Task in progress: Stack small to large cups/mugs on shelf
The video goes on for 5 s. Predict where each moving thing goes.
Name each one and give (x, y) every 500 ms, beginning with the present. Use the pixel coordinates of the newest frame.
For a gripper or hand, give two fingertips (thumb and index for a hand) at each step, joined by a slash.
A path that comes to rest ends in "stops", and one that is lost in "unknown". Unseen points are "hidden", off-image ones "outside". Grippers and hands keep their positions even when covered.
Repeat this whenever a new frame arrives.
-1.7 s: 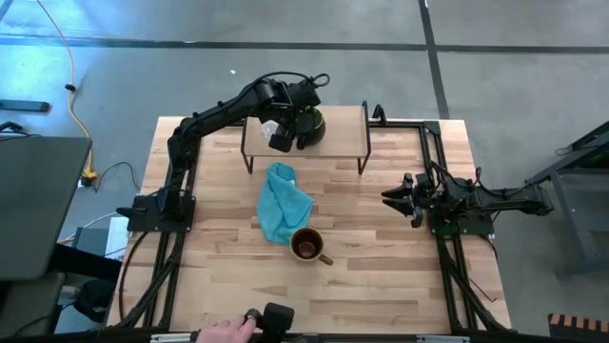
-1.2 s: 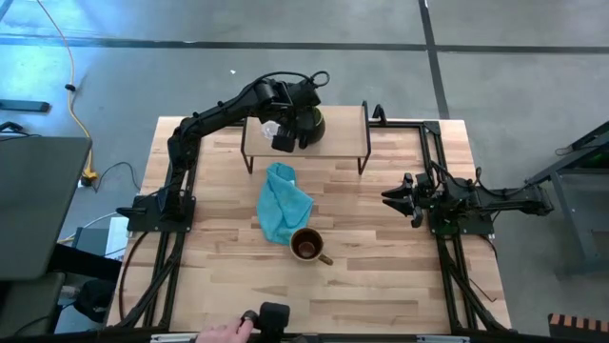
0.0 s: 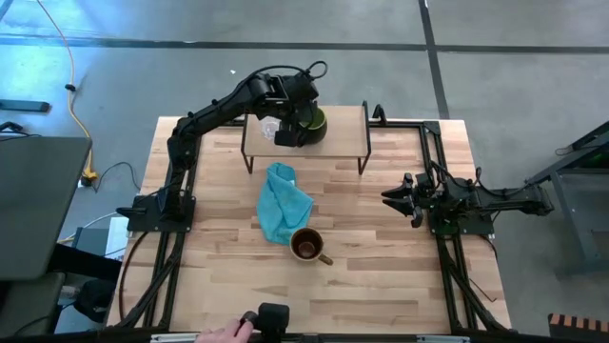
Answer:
human hand: (253, 338)/(249, 322) (254, 340)/(250, 326) (255, 341)/(251, 330) (256, 341)/(251, 333) (257, 341)/(250, 336) (257, 341)/(251, 338) (257, 341)/(250, 340) outside outside outside outside
robot's left gripper: (299, 109)/(297, 121) (313, 101)/(312, 114) (308, 110)/(306, 123) (299, 116)/(297, 128) (296, 121)/(294, 134) (298, 122)/(296, 134) (297, 124)/(296, 134) (297, 133)/(297, 134) (296, 136)/(296, 136) (297, 138)/(297, 138) (299, 141)/(299, 141)

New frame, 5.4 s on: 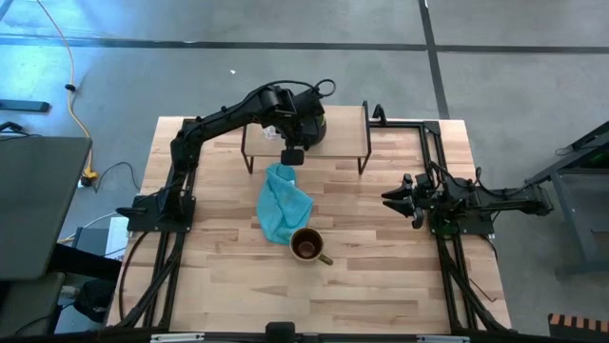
robot's left gripper: (303, 141)/(303, 141) (305, 141)/(305, 141) (292, 135)/(292, 137) (292, 126)/(292, 131) (299, 115)/(298, 122) (292, 155)/(292, 162) (277, 176)/(277, 185) (231, 169)/(234, 179) (206, 165)/(210, 174) (223, 157)/(228, 163) (260, 158)/(266, 161)
robot's right gripper: (383, 202)/(381, 197) (383, 202)/(381, 197) (383, 202)/(381, 197) (383, 202)/(381, 197) (382, 200)/(381, 194) (384, 206)/(382, 200) (384, 204)/(382, 197) (385, 203)/(382, 197) (387, 189)/(385, 184) stops

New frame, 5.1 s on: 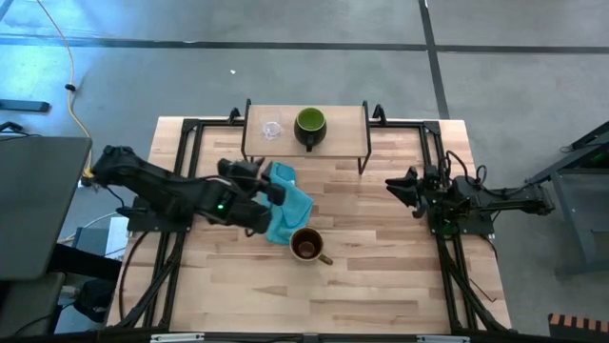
robot's left gripper: (265, 158)/(272, 161) (291, 158)/(297, 161) (303, 147)/(304, 148) (315, 155)/(316, 155) (312, 153)/(316, 155) (311, 148)/(316, 150) (312, 147)/(316, 149) (313, 148)/(318, 150) (315, 148)/(319, 150) stops

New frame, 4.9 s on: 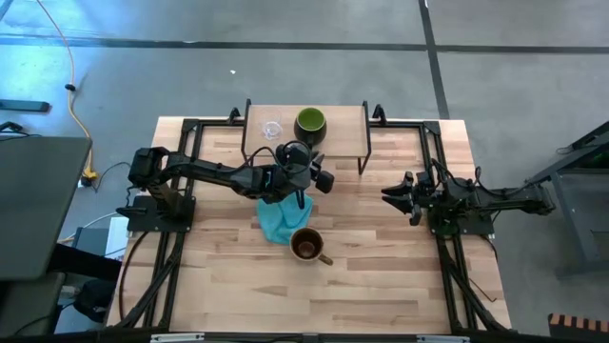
robot's left gripper: (319, 151)/(323, 154) (316, 148)/(320, 150) (314, 144)/(318, 145) (316, 145)/(320, 147) (321, 147)/(325, 149) (324, 157)/(328, 159) (315, 153)/(319, 156) (305, 152)/(310, 154) (299, 144)/(304, 146) stops

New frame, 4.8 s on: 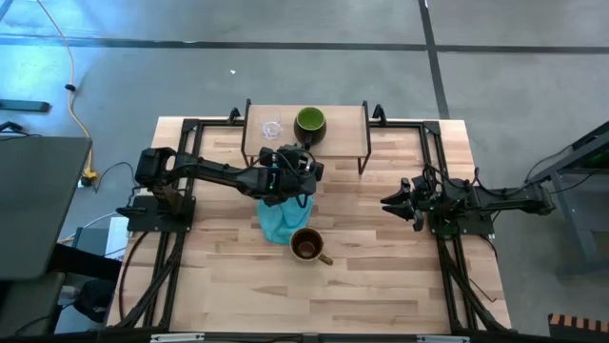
robot's left gripper: (297, 143)/(302, 144) (300, 144)/(304, 146) (301, 145)/(305, 146) (297, 143)/(301, 144) (277, 167)/(281, 169) (243, 195)/(247, 199) (225, 190)/(228, 194) (228, 195)/(228, 196) (231, 207)/(231, 208) (217, 270)/(217, 271) (255, 251)/(255, 252)
robot's right gripper: (382, 208)/(380, 202) (382, 208)/(380, 202) (382, 208)/(380, 202) (382, 208)/(380, 202) (382, 208)/(380, 202) (382, 207)/(380, 202) (383, 195)/(381, 191) stops

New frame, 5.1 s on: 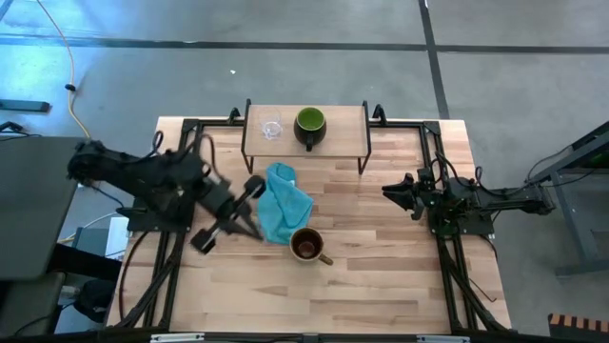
robot's left gripper: (263, 240)/(263, 240) (292, 185)/(292, 185) (290, 187)/(290, 187) (267, 181)/(267, 181) (247, 177)/(247, 177) (232, 175)/(232, 175) (229, 173)/(229, 173) (220, 166)/(220, 166) (220, 165)/(220, 165) (224, 169)/(224, 169) (231, 173)/(231, 173)

